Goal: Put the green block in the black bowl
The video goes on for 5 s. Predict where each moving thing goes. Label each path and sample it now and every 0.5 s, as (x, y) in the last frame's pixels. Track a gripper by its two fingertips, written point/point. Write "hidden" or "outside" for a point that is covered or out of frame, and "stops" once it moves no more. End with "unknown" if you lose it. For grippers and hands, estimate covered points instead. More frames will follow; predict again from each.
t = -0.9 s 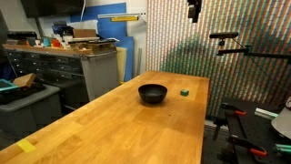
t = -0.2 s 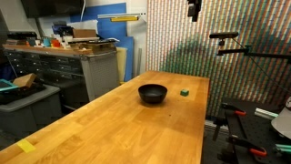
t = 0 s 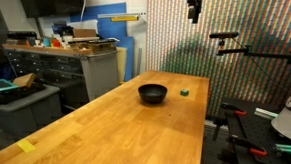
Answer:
gripper: (195, 23)/(191, 19) (191, 33)/(185, 31) (190, 45)/(182, 45) (188, 56)/(179, 57) (187, 65)/(178, 67) (186, 72)/(178, 75) (189, 79)/(181, 83) (191, 86)/(183, 91) (189, 88)/(181, 93) (188, 91)/(183, 95) (185, 92)/(181, 94)

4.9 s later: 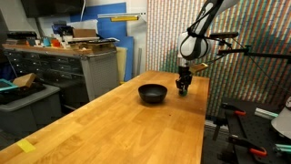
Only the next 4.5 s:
green block: (183, 92) (179, 88) (176, 81) (168, 77) (159, 78) (153, 84) (149, 90) (150, 94) stops
gripper: (185, 92)/(182, 94) (182, 88)/(178, 90) (178, 81)/(175, 83) (170, 75)/(167, 77) (162, 76)/(159, 79) (155, 83)/(152, 85) (152, 90)/(149, 92) (153, 92)/(148, 95) (152, 83)/(144, 88) (159, 70)/(150, 71)

